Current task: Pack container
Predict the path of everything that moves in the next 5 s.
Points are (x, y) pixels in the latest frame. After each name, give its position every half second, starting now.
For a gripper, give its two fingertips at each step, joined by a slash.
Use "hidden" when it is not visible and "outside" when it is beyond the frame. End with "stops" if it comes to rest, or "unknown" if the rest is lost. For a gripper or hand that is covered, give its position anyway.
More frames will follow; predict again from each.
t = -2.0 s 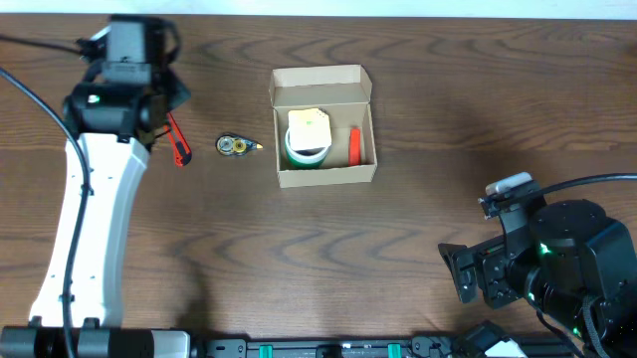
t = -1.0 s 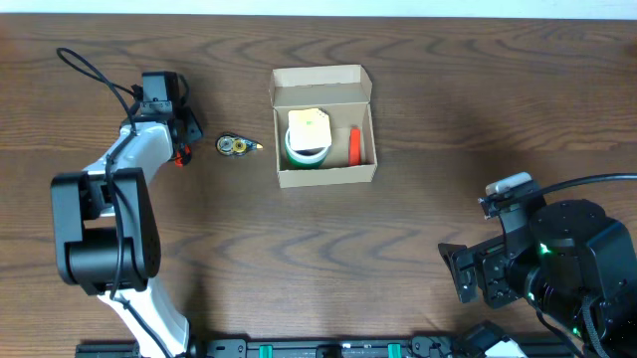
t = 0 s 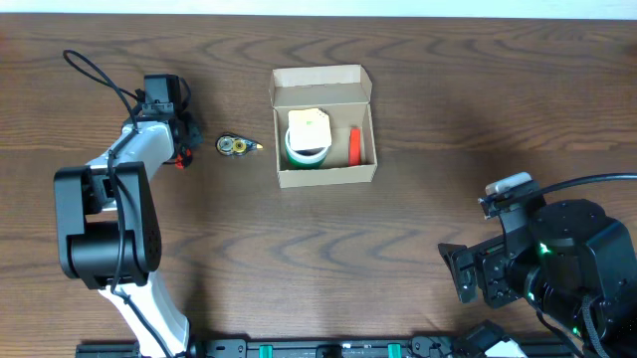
red utility knife: (178, 141) (234, 142) (291, 142) (335, 142) hidden hidden hidden hidden (313, 165) stops
robot's left gripper: (174, 139)/(181, 137) (188, 99)/(196, 99) (304, 124)/(307, 132) (323, 140)/(325, 148) (325, 146)/(326, 154) (325, 136)/(331, 164) (256, 97)/(283, 123) (205, 101)/(247, 128) (205, 114)/(234, 150) (217, 127)/(237, 163) (224, 122)/(239, 157)

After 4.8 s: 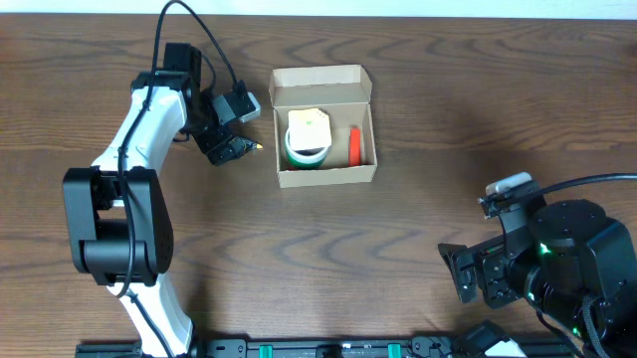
correction tape dispenser: (237, 145) (237, 145) (237, 145) (238, 144) (239, 143) (239, 132) (255, 89) (329, 87) hidden hidden hidden
robot's left gripper: (222, 120)/(240, 154) (225, 126)/(239, 161) (224, 127)/(238, 162) (226, 132)/(237, 160) (228, 138)/(235, 155) (224, 125)/(232, 137) (234, 80)/(249, 91) (323, 111)/(342, 110) (344, 136)/(362, 127) (345, 143)/(362, 134) (344, 145)/(373, 131)

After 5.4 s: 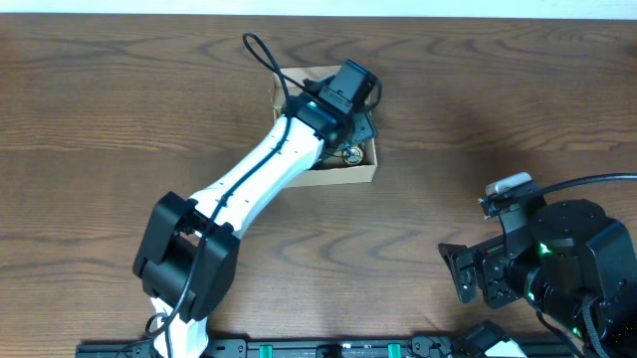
correction tape dispenser: (348, 153) (337, 150) (332, 149) (332, 149) (332, 149) (332, 149) (332, 149) (332, 149) (332, 150) (331, 150) hidden
cardboard box with hinged lid: (323, 129) (323, 129) (323, 129) (323, 129) (323, 129) (323, 129) (323, 120) (323, 109) (323, 112) (323, 128) (322, 139)
robot's left gripper: (335, 137)/(364, 124) (264, 62)/(282, 58) (222, 58)/(223, 58) (247, 72)/(247, 72) (249, 78)/(249, 77) (259, 89)/(259, 88) (271, 81)/(271, 80) (275, 56)/(276, 55) (283, 41)/(284, 40) (279, 58)/(279, 58) (269, 107)/(270, 107)
robot's right gripper: (442, 247)/(506, 222) (442, 247)/(506, 222) (428, 216)/(491, 189) (429, 123)/(430, 123) (416, 86)/(416, 86) (377, 100)/(377, 100) (359, 85)/(359, 85) (356, 68)/(356, 68) (356, 61)/(356, 61) (353, 56)/(353, 56) (317, 79)/(317, 79)

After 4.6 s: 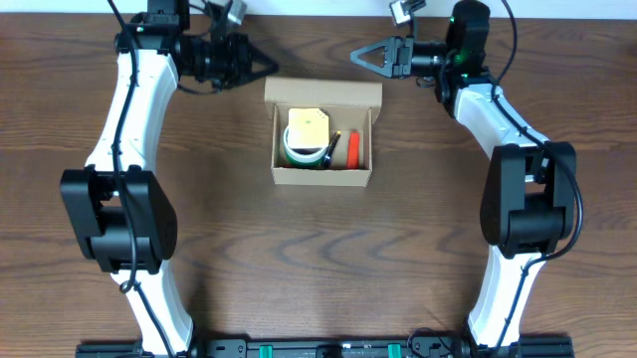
cardboard box with hinged lid: (322, 131) (322, 141) stops
robot's left gripper: (275, 72)/(276, 72) (266, 106)/(266, 106) (258, 105)/(258, 105) (285, 151)/(286, 151) (283, 164)/(283, 164) (280, 169)/(281, 169) (252, 205)/(253, 205) (243, 253)/(261, 269) (233, 244)/(272, 277) (180, 207)/(233, 226) (171, 219)/(219, 222)
robot's right gripper: (348, 57)/(348, 57) (322, 71)/(322, 71) (361, 96)/(361, 96) (363, 152)/(363, 152) (364, 168)/(364, 168) (365, 153)/(365, 153) (413, 195)/(413, 195) (407, 251)/(425, 243) (395, 258)/(436, 243) stops

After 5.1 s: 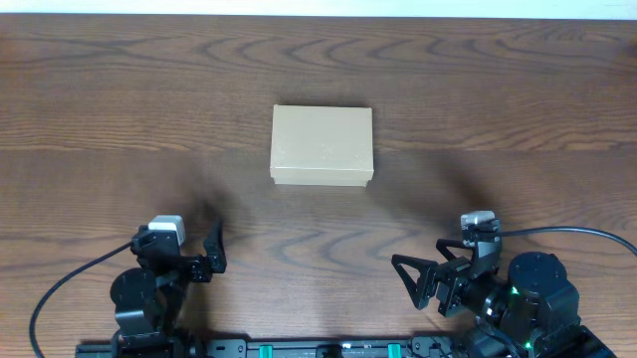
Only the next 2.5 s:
robot's right gripper: (395, 258)/(436, 244) (395, 258)/(436, 244) (395, 258)/(436, 244) (408, 289)/(454, 267) (384, 260)/(426, 232) (376, 258)/(417, 229)

